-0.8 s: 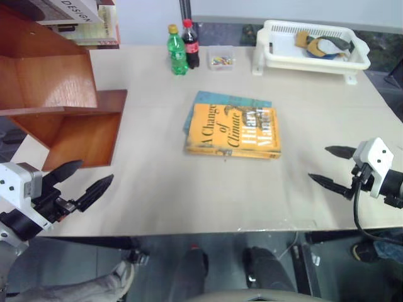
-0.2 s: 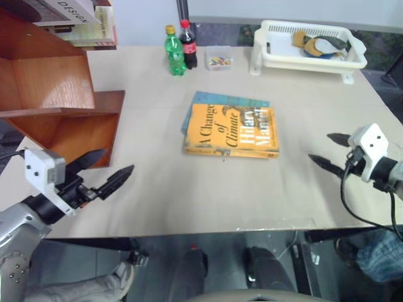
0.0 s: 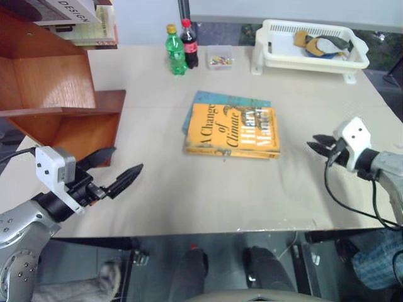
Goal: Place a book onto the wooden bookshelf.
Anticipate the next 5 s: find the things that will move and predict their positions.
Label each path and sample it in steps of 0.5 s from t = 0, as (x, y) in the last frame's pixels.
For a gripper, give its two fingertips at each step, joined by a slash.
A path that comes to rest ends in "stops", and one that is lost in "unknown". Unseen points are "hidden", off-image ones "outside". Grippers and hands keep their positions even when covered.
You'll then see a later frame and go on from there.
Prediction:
orange hardcover book: (233, 130) (233, 130) (233, 130) (233, 130) (236, 130) (239, 130) (242, 129) (241, 126) (217, 121) (189, 106) (147, 92)
left gripper: (116, 148)/(143, 164) (134, 154)/(160, 171) (169, 148)/(189, 173) (202, 148)/(214, 165) (224, 157)/(226, 138) (230, 159)/(231, 138) (240, 154)/(243, 134) (244, 145)/(247, 132) (221, 143)/(223, 133) (172, 119)/(174, 106) (116, 93)/(116, 78)
right gripper: (312, 136)/(307, 142) (306, 135)/(304, 138) (313, 136)/(300, 154) (320, 137)/(299, 164) (326, 135)/(305, 164) (320, 150)/(301, 181) (320, 155)/(300, 187) (321, 154)/(301, 186) (312, 149)/(294, 183) (292, 142)/(278, 175) (273, 131)/(262, 165)

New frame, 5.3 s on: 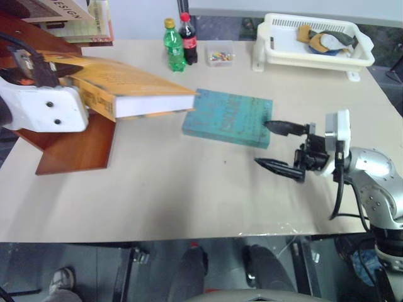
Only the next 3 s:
orange hardcover book: (115, 86) (55, 104) (33, 82) (28, 86) (28, 98) (24, 102) (31, 105)
left gripper: (83, 82)/(83, 67) (22, 104)/(20, 91) outside outside outside outside outside
right gripper: (263, 123)/(254, 159) (247, 93)/(236, 131) (240, 94)/(230, 131) (231, 94)/(221, 131) (222, 92)/(212, 131) (219, 91)/(209, 134) (218, 90)/(209, 133)

